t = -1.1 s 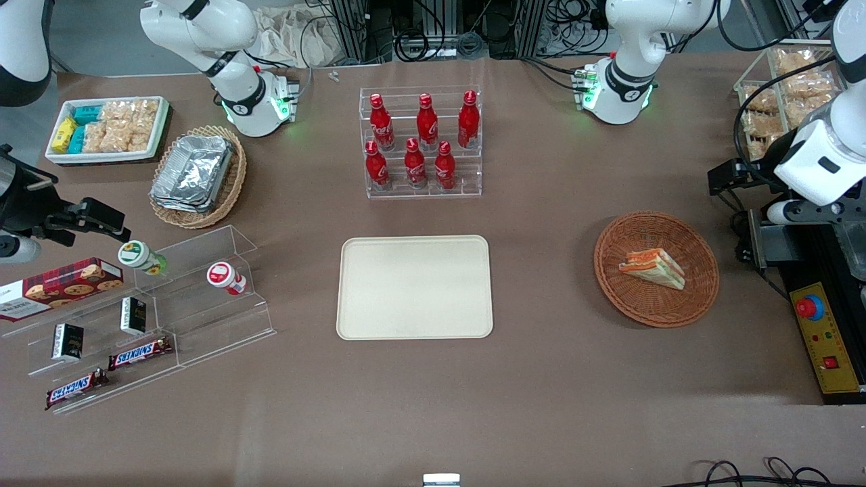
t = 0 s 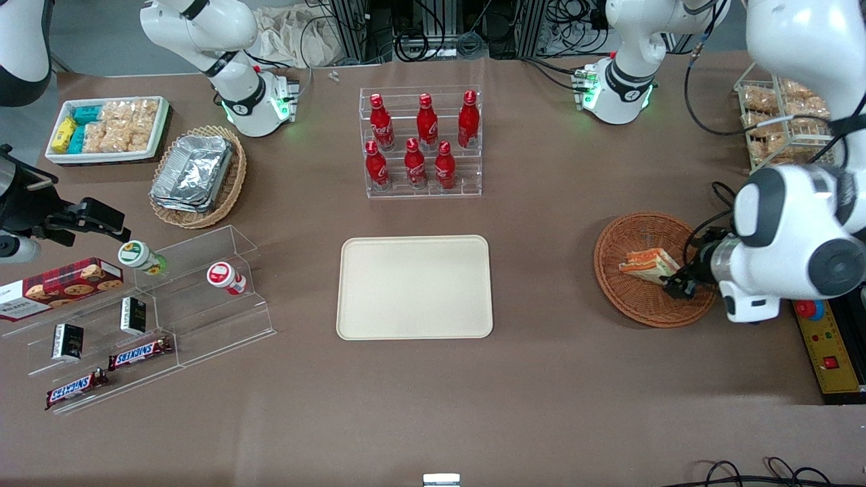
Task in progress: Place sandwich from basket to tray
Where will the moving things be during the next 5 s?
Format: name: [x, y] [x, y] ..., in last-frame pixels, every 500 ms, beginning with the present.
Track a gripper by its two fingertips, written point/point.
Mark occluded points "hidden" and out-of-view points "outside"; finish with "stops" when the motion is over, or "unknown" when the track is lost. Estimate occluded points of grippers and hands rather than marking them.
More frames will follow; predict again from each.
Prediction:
wrapped triangular sandwich: [654, 266] [652, 265] [650, 261] [661, 248] [612, 241] [518, 266] [474, 278] stops
gripper: [668, 278]/[693, 244] [661, 281]/[675, 246] [655, 274]/[665, 246] [674, 255]/[680, 245] [614, 236]/[620, 233] [509, 248]/[516, 248] [467, 264]/[472, 264] [457, 273]/[479, 275] [500, 264]/[544, 261] [608, 233]/[658, 230] [745, 200]/[795, 196]

